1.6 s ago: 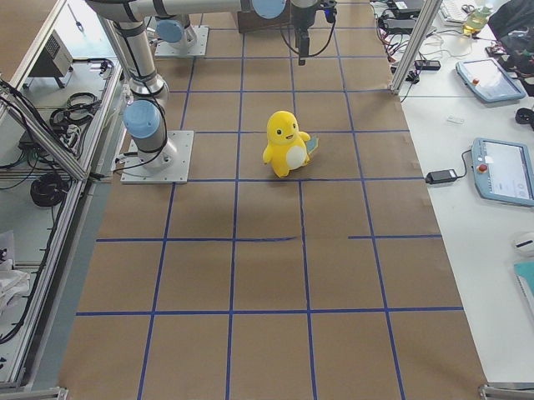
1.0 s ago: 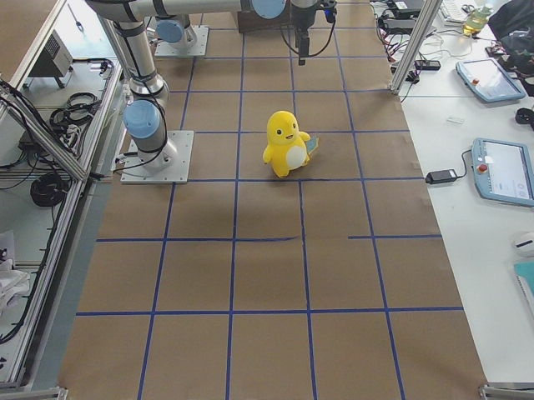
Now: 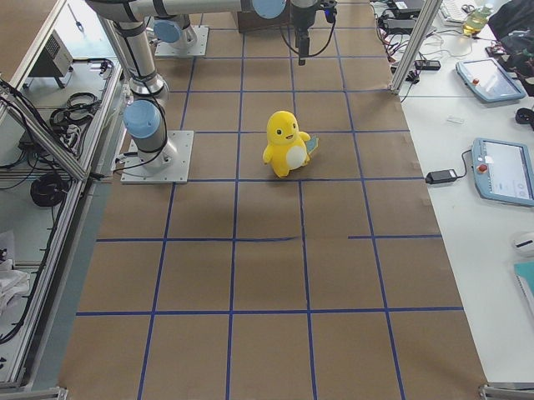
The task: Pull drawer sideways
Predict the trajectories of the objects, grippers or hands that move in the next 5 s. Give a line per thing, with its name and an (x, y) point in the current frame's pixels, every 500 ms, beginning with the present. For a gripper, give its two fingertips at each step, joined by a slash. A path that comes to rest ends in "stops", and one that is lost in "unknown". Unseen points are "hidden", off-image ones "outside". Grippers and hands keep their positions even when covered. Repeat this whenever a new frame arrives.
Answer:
robot's left gripper: outside outside/(295, 9) outside/(290, 18) outside/(284, 16) outside/(280, 11) outside/(279, 9) outside/(281, 10) outside/(278, 11) outside/(277, 9) outside/(277, 6) outside/(276, 3)

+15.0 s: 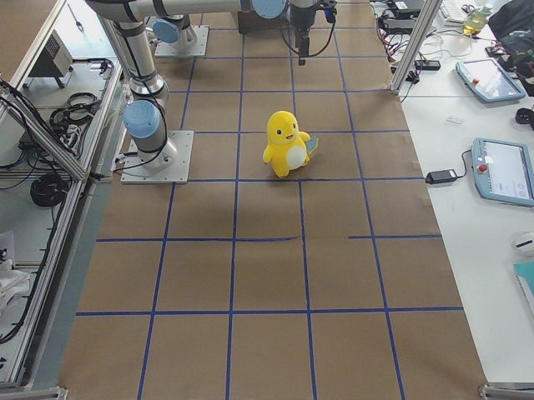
robot's left gripper: outside/(279, 2) outside/(280, 4) (282, 2)/(281, 7) (284, 4)/(283, 9) (284, 5)/(283, 10) (283, 7)/(283, 11) (284, 7)/(283, 12) (284, 4)/(283, 14) (287, 1)/(285, 21) outside/(288, 9) outside

